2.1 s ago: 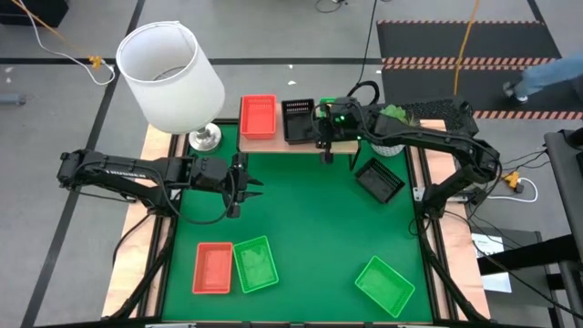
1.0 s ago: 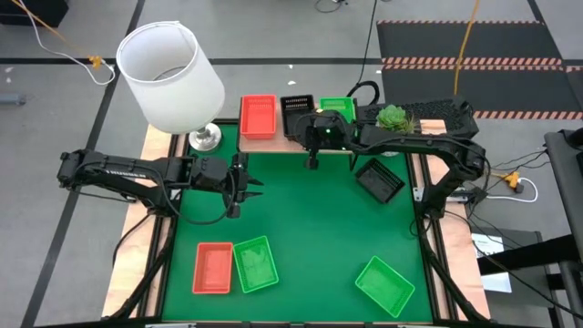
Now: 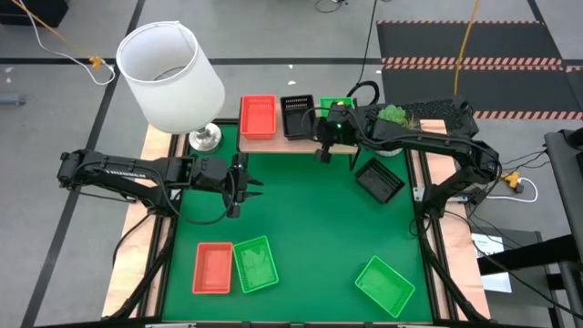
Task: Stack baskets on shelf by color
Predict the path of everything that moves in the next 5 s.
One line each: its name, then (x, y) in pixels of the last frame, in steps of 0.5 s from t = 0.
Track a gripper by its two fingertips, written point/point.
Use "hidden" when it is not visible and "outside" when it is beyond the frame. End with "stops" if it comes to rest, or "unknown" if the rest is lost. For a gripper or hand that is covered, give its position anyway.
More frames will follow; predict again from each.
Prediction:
robot's left gripper: (263, 185)/(263, 193) (264, 185)/(263, 193) (265, 184)/(265, 192) (265, 184)/(264, 192) (265, 184)/(265, 192) (267, 191)/(266, 199) (268, 199)/(266, 207) (267, 201)/(266, 210) (267, 201)/(265, 210) stops
robot's right gripper: (311, 131)/(311, 131) (302, 134)/(302, 134) (290, 140)/(290, 140) (285, 133)/(285, 133) (300, 164)/(300, 164) (349, 233)/(349, 231) (383, 280)/(381, 269) (399, 303)/(396, 291) (401, 309)/(397, 294) (403, 311)/(397, 296) (406, 301)/(403, 295)

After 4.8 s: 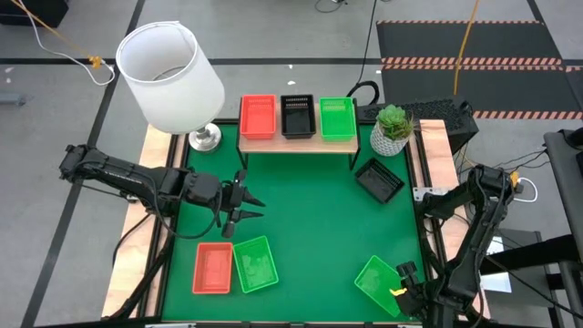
green plastic basket: (383, 286) (377, 274) (359, 261) (342, 240) (335, 197) (337, 151) (339, 116) (337, 103) (336, 109) (337, 113) (337, 117)
robot's right gripper: (406, 304)/(402, 294) (401, 297)/(400, 296) (374, 280)/(374, 279) (356, 249)/(356, 249) (346, 209)/(346, 209) (345, 167)/(345, 167) (346, 126)/(346, 125) (341, 119)/(341, 119) (340, 120)/(340, 120) (341, 124)/(341, 123) (341, 130)/(341, 129)

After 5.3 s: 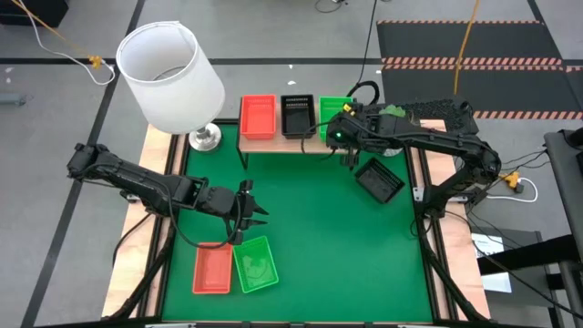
robot's right gripper: (339, 134)/(340, 129) (337, 140)/(338, 129) (345, 184)/(348, 172) (367, 210)/(370, 200) (382, 209)/(384, 199) (386, 208)/(386, 198) (387, 208)/(386, 199) (387, 210)/(387, 207) (376, 225)/(376, 225) (385, 206)/(385, 200) (388, 201)/(389, 190)

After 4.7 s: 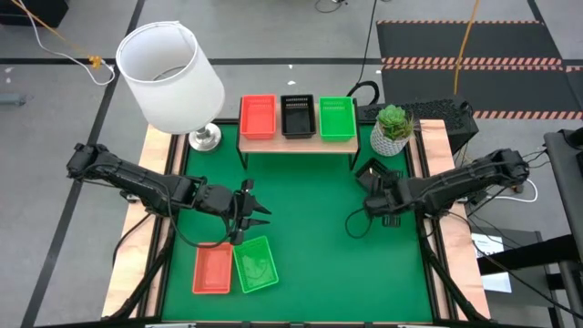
black plastic basket: (379, 180) (375, 187) (374, 194) (374, 196) (373, 197) (371, 204) (358, 224) (337, 228) (324, 226) (318, 223) (317, 227)
robot's left gripper: (271, 215)/(269, 223) (271, 215)/(269, 223) (271, 215)/(269, 223) (271, 215)/(269, 223) (271, 215)/(269, 223) (277, 218)/(275, 227) (305, 249)/(302, 258) (327, 261)/(322, 276) (323, 256)/(319, 273) (318, 242)/(316, 256) (319, 250)/(316, 258)
robot's right gripper: (387, 200)/(388, 190) (386, 203)/(387, 194) (375, 218)/(375, 217) (375, 222)/(376, 213) (377, 220)/(377, 212) (366, 224)/(366, 224) (353, 242)/(353, 241) (334, 250)/(334, 250) (326, 244)/(326, 243) (324, 245)/(324, 244) (326, 250)/(326, 250)

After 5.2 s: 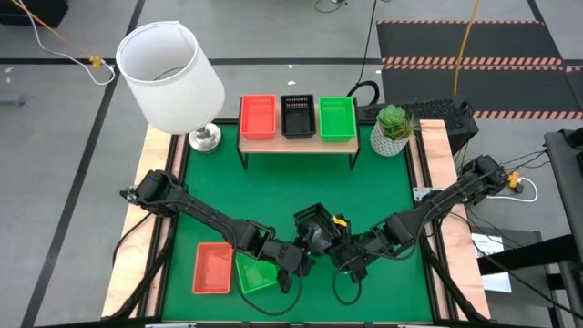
black plastic basket: (317, 229) (315, 231) (316, 235) (315, 237) (312, 242) (310, 247) (312, 243) (313, 236) (312, 227) (310, 218) (309, 211)
robot's left gripper: (318, 256)/(316, 261) (316, 259)/(314, 263) (319, 244)/(315, 257) (317, 252)/(315, 256) (309, 266)/(309, 266) (306, 269)/(305, 270) (309, 259)/(307, 261) (308, 243)/(303, 263) (309, 232)/(309, 250) (308, 225)/(309, 237) (307, 235)/(307, 236)
robot's right gripper: (325, 251)/(325, 251) (324, 254)/(324, 253) (327, 259)/(326, 258) (327, 259)/(326, 259) (328, 274)/(322, 262) (331, 269)/(327, 260) (331, 262)/(331, 261) (330, 255)/(330, 254) (321, 235)/(321, 235) (318, 232)/(318, 231) (315, 243)/(315, 237)

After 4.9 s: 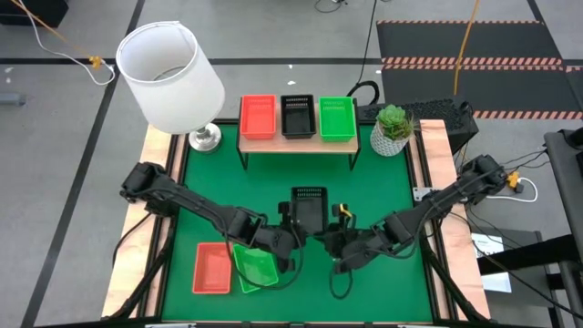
black plastic basket: (309, 210) (311, 212) (308, 159) (302, 117) (301, 109) (302, 108) (298, 112) stops
robot's left gripper: (308, 233)/(308, 234) (303, 236)/(303, 236) (304, 183)/(304, 184) (299, 138)/(299, 139) (297, 128)/(297, 129) (299, 126)/(299, 126) (296, 125)/(296, 126) (295, 123)/(296, 129) (296, 122)/(297, 132) (287, 166)/(287, 177) (271, 218)/(271, 230)
robot's right gripper: (315, 237)/(315, 234) (339, 260)/(338, 244) (351, 244)/(350, 231) (352, 229)/(353, 219) (352, 237)/(351, 229) stops

